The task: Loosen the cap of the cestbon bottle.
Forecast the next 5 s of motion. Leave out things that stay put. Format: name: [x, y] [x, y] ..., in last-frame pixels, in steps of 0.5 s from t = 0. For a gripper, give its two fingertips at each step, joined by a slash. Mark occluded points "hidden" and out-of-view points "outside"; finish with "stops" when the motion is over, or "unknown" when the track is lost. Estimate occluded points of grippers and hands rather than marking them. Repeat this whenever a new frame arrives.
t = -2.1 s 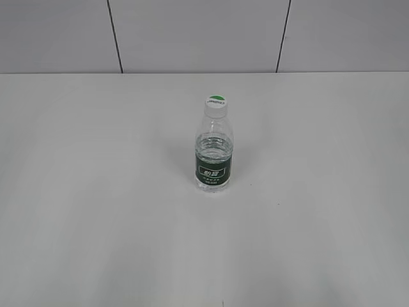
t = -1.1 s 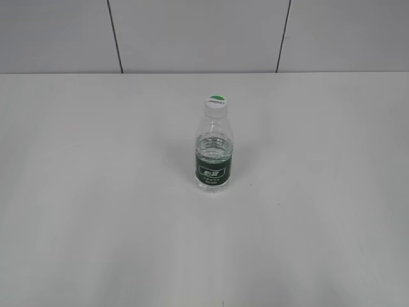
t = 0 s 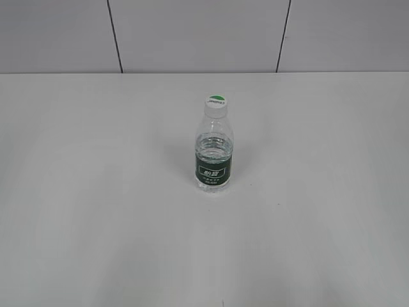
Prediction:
robot's left gripper: outside outside outside outside outside/[25, 105] [84, 114]/[102, 124] [136, 144]/[142, 164] [173, 145]/[177, 173] [195, 135]/[204, 161] [206, 141]/[218, 165] [216, 138]/[229, 162]

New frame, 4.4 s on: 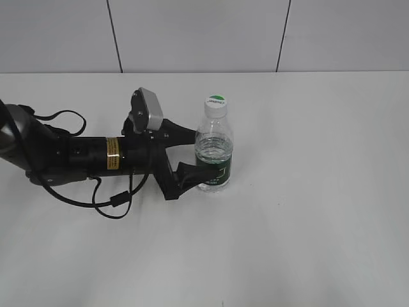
clear water bottle with green label: [214, 148] [216, 148] [216, 148] [217, 148] [217, 148] [217, 147] [218, 150] [219, 154] stops
white and green bottle cap: [216, 106] [218, 105] [218, 105] [218, 105] [218, 105] [218, 104] [220, 108] [222, 111] stops
robot's left gripper: [205, 143]/[216, 168] [216, 137]/[229, 161] [219, 144]/[232, 167] [227, 146]/[239, 168] [227, 152]/[236, 169] [229, 151]/[238, 167] [230, 154]/[238, 171] [231, 158]/[239, 175] stops
robot's right gripper: outside outside outside outside outside outside outside outside [405, 54]/outside [317, 64]/[349, 63] [242, 88]/[273, 83]

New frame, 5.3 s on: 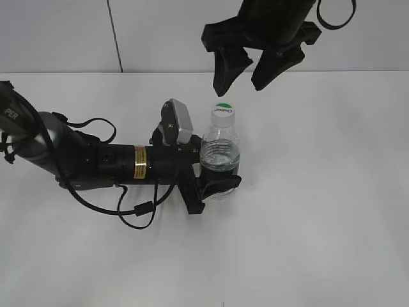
robot's right gripper: [221, 92]/[252, 86] [211, 107]/[238, 101] [208, 113]/[235, 107] [211, 120]/[238, 113] [211, 118]/[235, 112] [211, 122]/[234, 116] [213, 116]/[230, 112] [219, 121]/[224, 107] [226, 121]/[217, 106] [222, 122]/[214, 107] [207, 113]/[205, 83]

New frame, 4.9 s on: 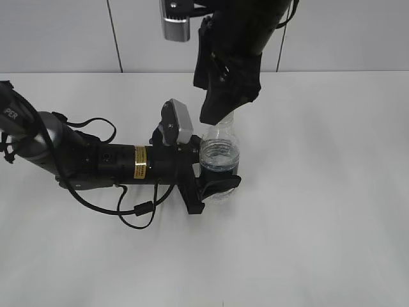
robot's right gripper: [208, 118]/[199, 87] [207, 100]/[236, 90] [209, 103]/[240, 98] [210, 110]/[237, 106] [213, 113]/[231, 110] [220, 118]/[223, 104] [226, 117]/[216, 102] [226, 117]/[216, 102] [226, 117]/[216, 102] [225, 115]/[216, 100] [223, 107]/[213, 81]

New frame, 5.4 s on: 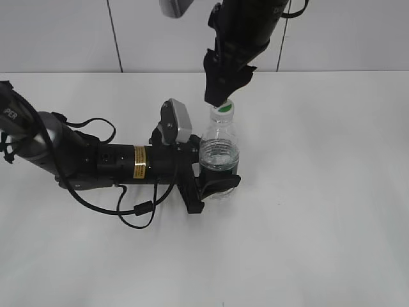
white and green bottle cap: [222, 109] [222, 109] [222, 109] [223, 110] [223, 110] [223, 109] [223, 107] [225, 91] [237, 76] [283, 63] [340, 70]
robot's right gripper: [214, 99]/[223, 76] [204, 79]/[236, 76] [208, 103]/[240, 100] [205, 115]/[236, 111] [211, 115]/[230, 112] [221, 121]/[222, 106] [227, 121]/[218, 105] [230, 98]/[221, 81] [236, 91]/[231, 74] [287, 74]/[287, 59] [336, 83]/[344, 73]

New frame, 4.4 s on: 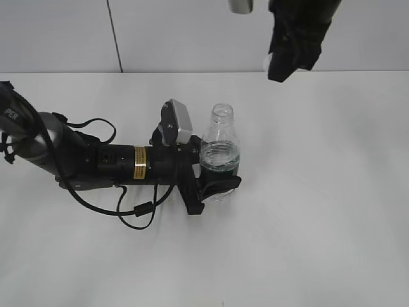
clear water bottle with green label: [220, 155] [220, 155] [219, 154] [218, 150] [216, 145] [216, 145] [218, 148] stops
white and green bottle cap: [275, 63] [341, 64] [327, 119] [317, 149] [310, 162] [302, 169] stops
robot's left gripper: [233, 160]/[239, 179] [233, 160]/[239, 179] [233, 160]/[239, 179] [228, 147]/[237, 165] [228, 147]/[237, 164] [228, 147]/[237, 164] [229, 149]/[238, 168] [229, 143]/[239, 170] [213, 155]/[217, 184] [193, 157]/[194, 186] [160, 138]/[163, 167]
robot's right gripper: [278, 76]/[277, 61] [335, 75]/[342, 65] [323, 139]/[337, 136] [305, 156]/[320, 156] [301, 163]/[315, 163] [293, 162]/[319, 161] [291, 161]/[320, 160] [291, 165]/[320, 163] [292, 168]/[321, 167] [293, 169]/[322, 168] [305, 150]/[335, 145]

